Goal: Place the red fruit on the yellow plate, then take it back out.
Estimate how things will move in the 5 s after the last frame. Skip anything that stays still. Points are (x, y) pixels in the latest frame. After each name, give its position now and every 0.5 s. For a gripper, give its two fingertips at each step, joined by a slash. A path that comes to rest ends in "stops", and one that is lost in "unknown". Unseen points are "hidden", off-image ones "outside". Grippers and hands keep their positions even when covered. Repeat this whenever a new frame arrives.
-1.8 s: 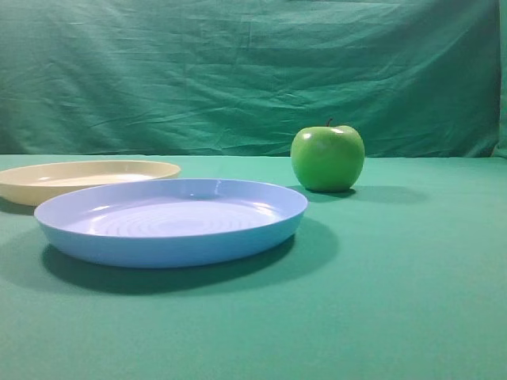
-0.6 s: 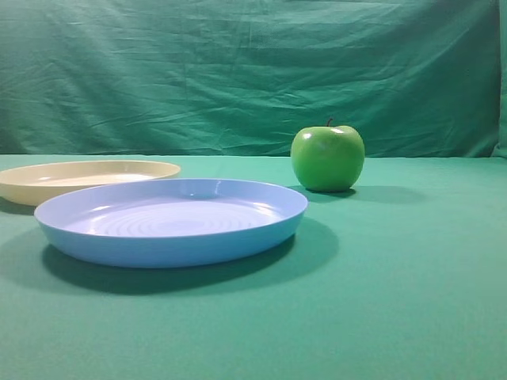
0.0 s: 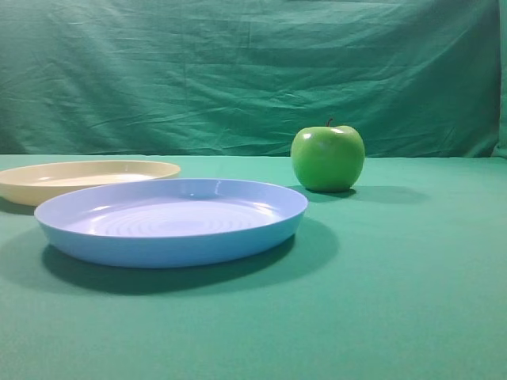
red fruit: hidden hidden hidden hidden hidden hidden hidden hidden (408, 35) (210, 31) (114, 114)
black robot gripper: outside outside outside outside outside outside outside outside (441, 79)/(485, 68) (127, 62)/(163, 52) (98, 130)/(137, 120)

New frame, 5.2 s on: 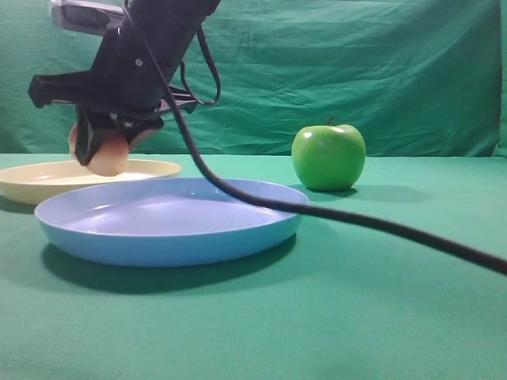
red fruit: (100, 148) (99, 159) (98, 164) stops
black robot gripper: (83, 165)/(124, 154) (84, 107)/(139, 106) outside outside outside outside outside outside outside outside outside

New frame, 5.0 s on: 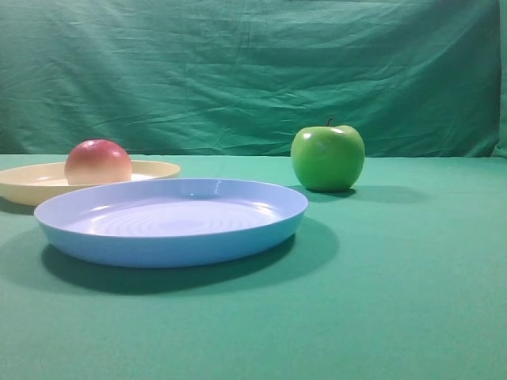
red fruit: (98, 164) (98, 164) (98, 164) (98, 164) (98, 164) (98, 164) (98, 164) (98, 164) (100, 164) (125, 110) (162, 21)
black robot gripper: outside outside outside outside outside (197, 54)/(208, 57) (139, 85)/(157, 87) (79, 132)/(130, 133) (71, 166)/(134, 163) (111, 127)/(148, 119) (147, 34)/(183, 31)

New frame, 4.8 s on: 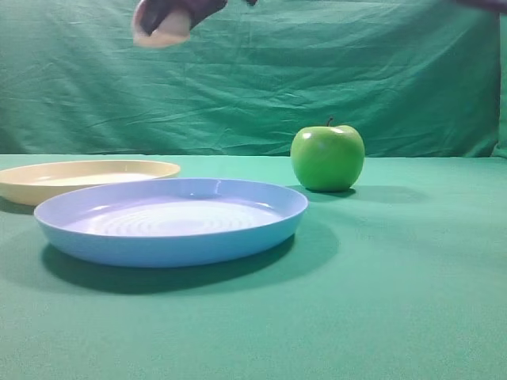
red fruit: (162, 21) hidden (481, 63) (477, 133) (476, 185) (477, 195) stops
black robot gripper: (147, 34)/(183, 31) outside (478, 89)/(504, 78) (473, 160)/(499, 149) (445, 179)/(502, 173) (417, 115)/(505, 110) outside outside outside outside outside

